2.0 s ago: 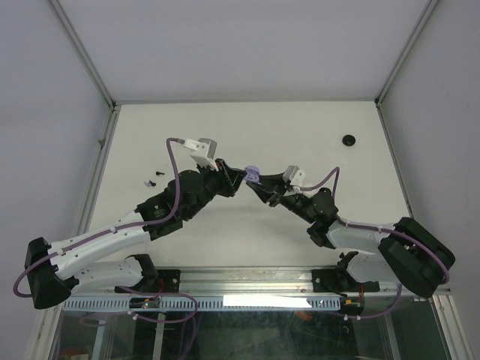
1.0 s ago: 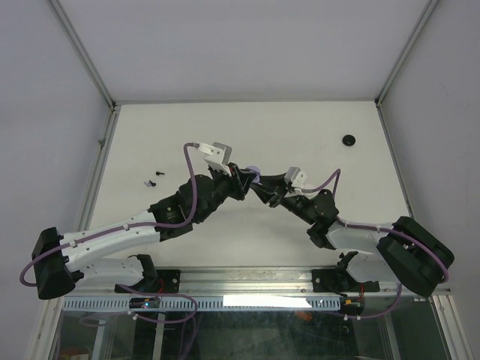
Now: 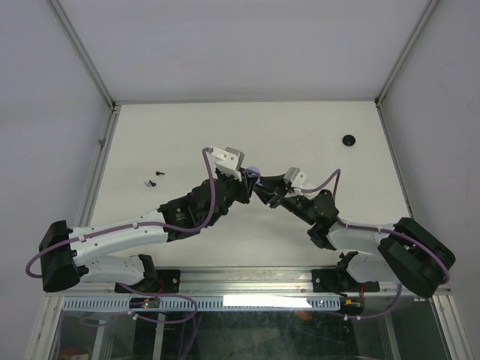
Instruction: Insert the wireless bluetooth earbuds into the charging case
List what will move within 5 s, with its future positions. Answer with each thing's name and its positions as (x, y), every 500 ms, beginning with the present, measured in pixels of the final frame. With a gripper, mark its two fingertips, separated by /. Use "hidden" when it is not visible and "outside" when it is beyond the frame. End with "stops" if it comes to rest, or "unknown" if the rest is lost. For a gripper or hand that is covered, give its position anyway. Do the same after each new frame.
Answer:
purple charging case: (253, 175) (255, 175) (258, 179) (261, 183) (263, 187) stops
purple earbud: hidden hidden (257, 182) (260, 185) (262, 189) stops
robot's left gripper: (253, 174)/(257, 176) (245, 173)/(261, 178) (212, 163)/(234, 164) (164, 164)/(186, 158) (147, 183)/(166, 175) (152, 191)/(170, 183) (154, 183)/(171, 175) (156, 176)/(173, 169) (146, 170)/(157, 166) (146, 178)/(151, 176) (148, 178)/(152, 176)
robot's right gripper: (248, 181)/(251, 176) (249, 181)/(252, 177) (254, 185)/(258, 180) (259, 191)/(262, 186) (260, 193)/(263, 188) stops

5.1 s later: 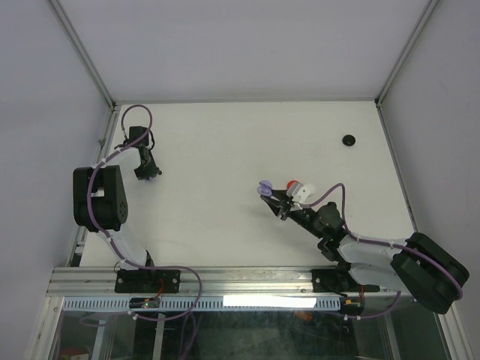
purple charging case: (265, 188) (264, 189) (264, 189) (264, 190) (263, 191) (263, 190) (262, 188) (259, 183) (257, 177) stops
purple earbud: (263, 191) (263, 191) (263, 191) (262, 192) (262, 193) (262, 192) (260, 190) (258, 185) (255, 180) stops
purple earbud: (151, 178) (156, 186) (161, 194) (161, 194) (161, 194) (165, 192) (185, 176) (208, 167) (230, 166) (247, 171) (253, 173)
robot's left gripper: (148, 178)/(153, 176) (152, 184)/(155, 183) (160, 195)/(166, 192) (156, 194)/(163, 192) (160, 195)/(165, 194) (162, 195)/(165, 194) (184, 175)/(186, 174) (206, 159)/(209, 158) (229, 160)/(231, 160) (247, 166)/(248, 166) (252, 169)/(254, 169)
robot's right gripper: (261, 194)/(265, 190) (261, 195)/(264, 191) (261, 195)/(264, 191) (261, 196)/(264, 192) (260, 196)/(264, 192) (260, 197)/(263, 193) (258, 196)/(261, 191) (256, 189)/(259, 184) (252, 183)/(255, 178) stops

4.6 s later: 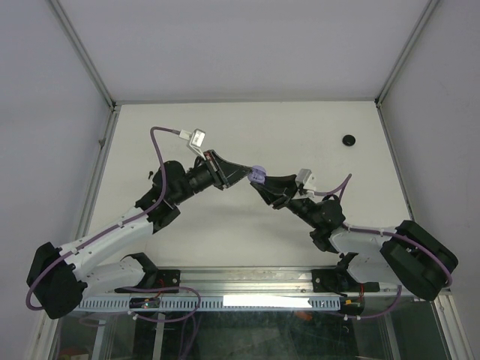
purple charging case: (257, 174) (258, 173) (258, 174) (259, 174) (257, 177) (255, 180) (255, 185) (257, 190) (283, 194) (291, 196) (299, 198)
robot's left gripper: (250, 168)/(251, 168) (253, 169)/(255, 170) (254, 170)/(255, 170) (251, 169)/(255, 169) (247, 166)/(259, 170) (253, 175)/(262, 180) (253, 177)/(258, 182) (231, 164)/(241, 169) (175, 149)/(203, 151) (153, 160)/(183, 157) (145, 160)/(174, 155)
robot's right gripper: (252, 180)/(255, 175) (252, 180)/(255, 175) (253, 180)/(256, 175) (253, 180)/(256, 175) (253, 182)/(256, 177) (249, 187)/(252, 181) (246, 192)/(248, 187) (252, 193)/(254, 190) (277, 198)/(281, 198) (291, 200)/(296, 202) (296, 189)/(312, 194)

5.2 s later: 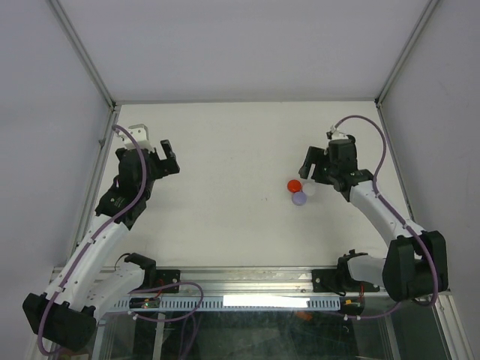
black charging case: (349, 140) hidden (349, 140) (347, 142) (342, 145) (338, 146) (327, 152) (298, 149) (268, 162) (250, 176) (245, 178)
robot's left gripper: (145, 160)/(173, 154) (144, 161)/(172, 155) (146, 162)/(175, 157) (148, 162)/(176, 158) (149, 162)/(177, 158) (149, 162)/(177, 158) (158, 163)/(184, 159) (182, 167)/(203, 162) (212, 169)/(228, 162) (229, 173)/(243, 167) (238, 176)/(249, 173)
robot's right gripper: (301, 172)/(321, 176) (327, 149)/(346, 155) (341, 129)/(359, 134) (335, 132)/(351, 136) (333, 141)/(347, 144) (332, 145)/(345, 145) (324, 152)/(335, 151) (294, 148)/(306, 146) (261, 166)/(272, 160) (244, 181)/(252, 171) (239, 182)/(247, 170)

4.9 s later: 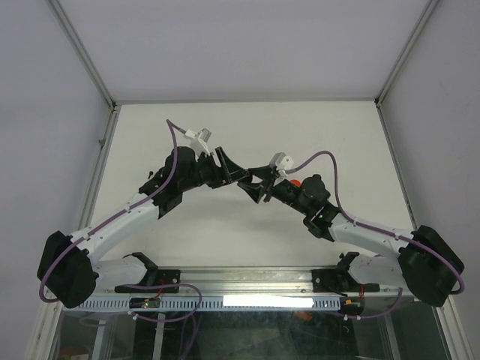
robot's left gripper: (237, 176)/(248, 173) (243, 177)/(247, 176) (239, 172)/(242, 173) (241, 177)/(243, 180) (244, 182)/(245, 187) (244, 183)/(245, 188) (243, 184)/(244, 189) (238, 175)/(244, 193) (236, 172)/(244, 186) (236, 170)/(245, 183) (233, 166)/(244, 178)
robot's right gripper: (239, 182)/(247, 170) (238, 182)/(247, 170) (242, 187)/(256, 170) (247, 199)/(253, 179) (245, 198)/(245, 181) (243, 195)/(242, 187) stops

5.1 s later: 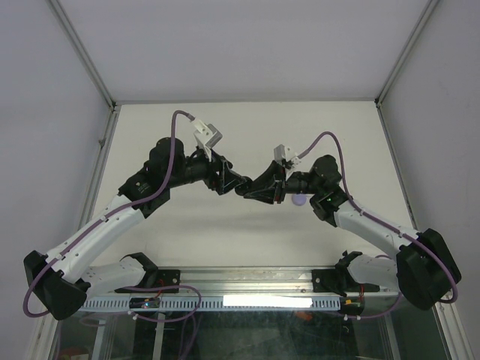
black charging case: (243, 186) (250, 190) (257, 189) (259, 188) (259, 188) (259, 188) (259, 188) (259, 188) (258, 188) (258, 188) (257, 185)
black earbud: hidden hidden hidden (158, 173) (159, 173) (160, 174) (161, 174) (161, 174) (169, 174) (177, 175) hidden
robot's left gripper: (233, 165)/(245, 178) (212, 154)/(233, 163) (170, 159)/(192, 158) (156, 166)/(174, 164) (156, 172)/(172, 169) (159, 174)/(171, 172) (159, 172)/(168, 171) (160, 172)/(166, 171) (163, 173)/(166, 172) (178, 171)/(181, 171) (204, 163)/(207, 162)
robot's right gripper: (244, 194)/(244, 189) (250, 197)/(251, 192) (256, 196)/(258, 191) (257, 195)/(259, 190) (257, 195)/(259, 190) (257, 195)/(259, 190) (257, 195)/(259, 190) (257, 195)/(259, 190) (258, 196)/(259, 191) (257, 196)/(258, 190) (255, 192)/(257, 187)

